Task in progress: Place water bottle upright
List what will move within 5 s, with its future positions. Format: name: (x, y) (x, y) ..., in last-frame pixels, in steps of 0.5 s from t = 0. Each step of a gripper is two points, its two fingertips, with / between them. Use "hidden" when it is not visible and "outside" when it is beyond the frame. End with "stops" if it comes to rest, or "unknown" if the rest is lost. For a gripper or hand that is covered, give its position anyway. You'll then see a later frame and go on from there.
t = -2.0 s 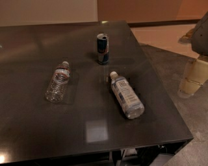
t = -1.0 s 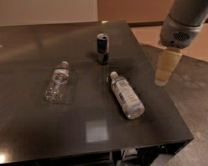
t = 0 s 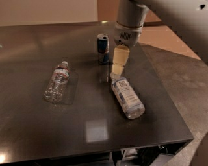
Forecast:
robot gripper: (115, 77)/(124, 46) (96, 77)/(114, 48) (81, 79)/(105, 48) (69, 79)/(98, 48) (63, 77)/(94, 46) (60, 73)/(93, 46) (50, 68)/(87, 46) (42, 66)/(83, 50) (36, 66)/(80, 55) (34, 70)/(79, 61) (31, 74)/(77, 67)

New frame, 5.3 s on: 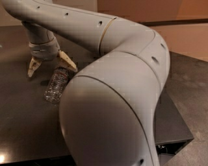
clear water bottle with red-edged label: (58, 83) (54, 84) (53, 83) (52, 76) (50, 65) (50, 61) (51, 59) (50, 57) (47, 56) (45, 54) (45, 52)
robot gripper: (30, 77)/(76, 71) (41, 78)/(68, 75) (46, 78)/(65, 76) (43, 73)/(61, 70) (39, 65)/(57, 58) (37, 60)/(53, 51) (37, 58)/(50, 47) (36, 57)/(48, 45) (33, 55)/(45, 43) (32, 53)/(43, 41) (32, 49)/(42, 39)

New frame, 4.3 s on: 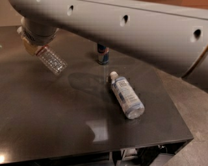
clear water bottle with red-edged label: (46, 54) (45, 52) (45, 50) (44, 48) (46, 49) (47, 51) (42, 55) (42, 59) (42, 62) stops
robot gripper: (32, 54)/(43, 42) (32, 50)/(42, 40) (32, 48)/(42, 38) (32, 46)/(41, 37) (35, 48)/(44, 38) (37, 51)/(46, 40) (32, 56)/(42, 45) (32, 60)/(42, 48) (32, 63)/(43, 51) (32, 64)/(45, 52) (32, 65)/(46, 53)

